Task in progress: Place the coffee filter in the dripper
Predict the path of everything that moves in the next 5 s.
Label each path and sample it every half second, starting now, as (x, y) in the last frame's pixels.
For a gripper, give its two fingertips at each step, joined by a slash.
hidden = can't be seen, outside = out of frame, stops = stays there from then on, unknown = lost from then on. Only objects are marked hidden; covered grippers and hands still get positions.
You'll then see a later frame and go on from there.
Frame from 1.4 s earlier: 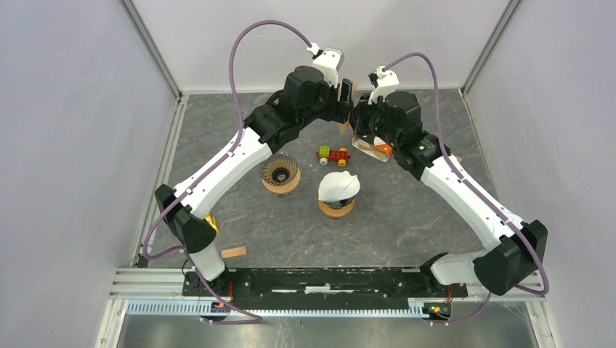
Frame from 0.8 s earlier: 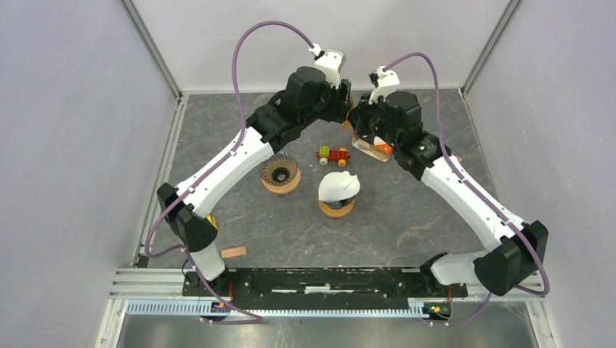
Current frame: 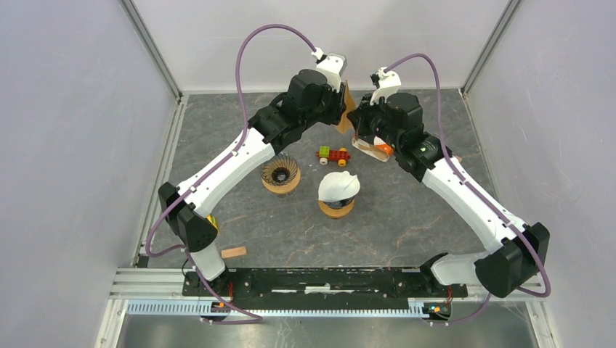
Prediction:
robot's right gripper: (350, 113)/(350, 113) (350, 113)/(350, 113) (351, 113)/(351, 113) (355, 113)/(355, 113) (356, 111)/(356, 111) (361, 108)/(361, 108) (355, 109)/(363, 106) (353, 110)/(362, 107) (360, 108)/(362, 107) stops

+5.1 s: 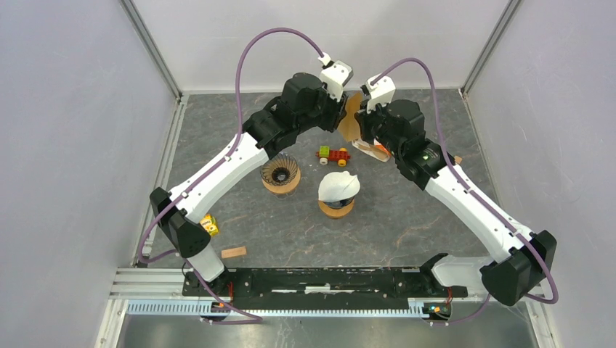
brown paper coffee filter: (350, 117) (350, 119) (349, 121) (346, 121) (345, 118) (347, 120) (346, 127) (344, 131) stops
robot's left gripper: (338, 108)/(346, 113) (345, 113)/(347, 115) (344, 114)/(344, 114) (338, 110)/(338, 110) (336, 109)/(336, 109) (335, 110)/(339, 113) (328, 103)/(344, 119) (331, 103)/(344, 125) (337, 116)/(342, 130) (334, 113)/(341, 128) (331, 111)/(338, 126)
robot's right gripper: (357, 113)/(357, 113) (356, 116)/(356, 116) (353, 115)/(356, 114) (351, 121)/(359, 117) (352, 120)/(356, 118) (354, 118)/(354, 118) (349, 126)/(349, 126) stops

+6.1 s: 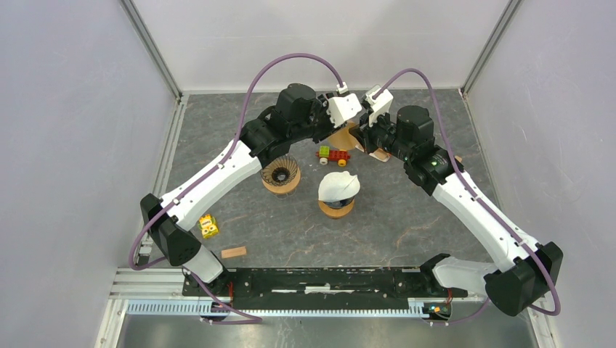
brown paper coffee filter: (343, 134) (342, 134) (341, 136) (330, 128) (332, 122) (331, 121) (333, 121) (334, 121) (335, 120) (338, 119) (341, 119)
robot's left gripper: (332, 114)/(338, 125) (336, 117)/(339, 123) (334, 116)/(334, 116) (325, 107)/(325, 107) (327, 103)/(327, 103) (323, 105)/(323, 105) (321, 111)/(321, 111) (324, 109)/(324, 109) (324, 108)/(324, 108) (328, 110)/(328, 110) (332, 113)/(332, 113)
robot's right gripper: (350, 129)/(350, 129) (350, 129)/(350, 129) (348, 129)/(351, 126) (340, 128)/(354, 119) (337, 129)/(354, 117) (341, 127)/(358, 116) (348, 124)/(360, 117) (342, 129)/(353, 124) (344, 127)/(349, 126) (347, 126)/(349, 126) (350, 126)/(350, 126)

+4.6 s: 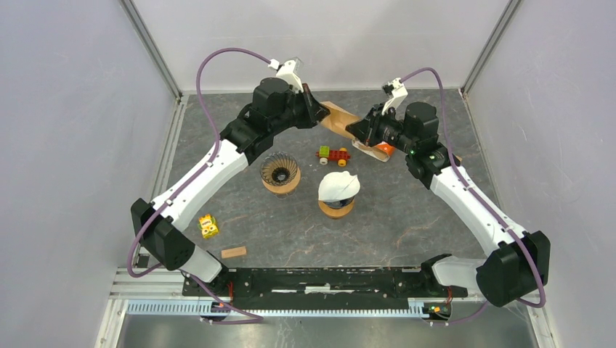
brown paper coffee filter: (339, 119) (342, 119) (341, 121) (341, 122) (338, 124) (316, 126) (288, 142) (278, 162) (277, 166) stops
robot's left gripper: (329, 111)/(329, 111) (332, 113)/(332, 113) (331, 113)/(331, 113) (330, 113)/(330, 113) (330, 116)/(330, 116) (317, 121)/(317, 121) (277, 135)/(277, 135) (270, 155)/(270, 155) (270, 160)/(270, 160) (269, 161)/(272, 161) (258, 157)/(272, 159)
robot's right gripper: (348, 126)/(349, 126) (351, 125)/(351, 125) (349, 125)/(355, 124) (351, 124)/(351, 124) (348, 124)/(355, 122) (339, 128)/(357, 115) (323, 137)/(336, 107) (291, 183)/(291, 149) (283, 194)/(279, 161) (283, 196)/(279, 165) (283, 201)/(278, 171)

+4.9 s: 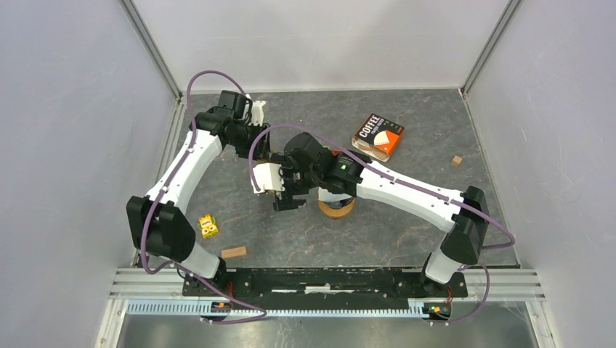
robot's left gripper: (262, 159)/(272, 160) (251, 153)/(269, 157) (250, 162)/(269, 166) (252, 159)/(271, 163) (253, 163)/(272, 167) (253, 166)/(272, 169) (254, 170)/(272, 174) stops

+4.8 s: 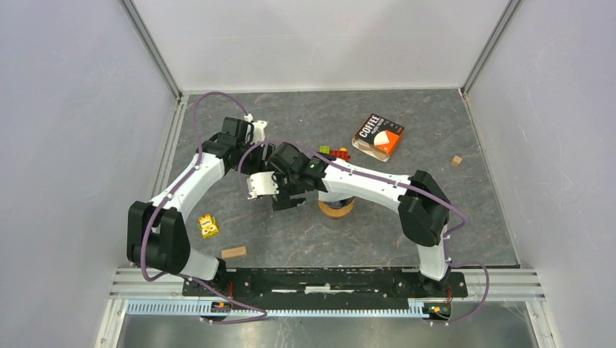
robot's left gripper: (256, 170)/(274, 174) (255, 169)/(273, 174) (255, 165)/(274, 170) (253, 158)/(274, 164) (251, 154)/(273, 161) (250, 156)/(271, 164) (250, 165)/(271, 173) (251, 167)/(272, 174) (253, 168)/(273, 175) (254, 168)/(274, 175) (253, 163)/(274, 170)

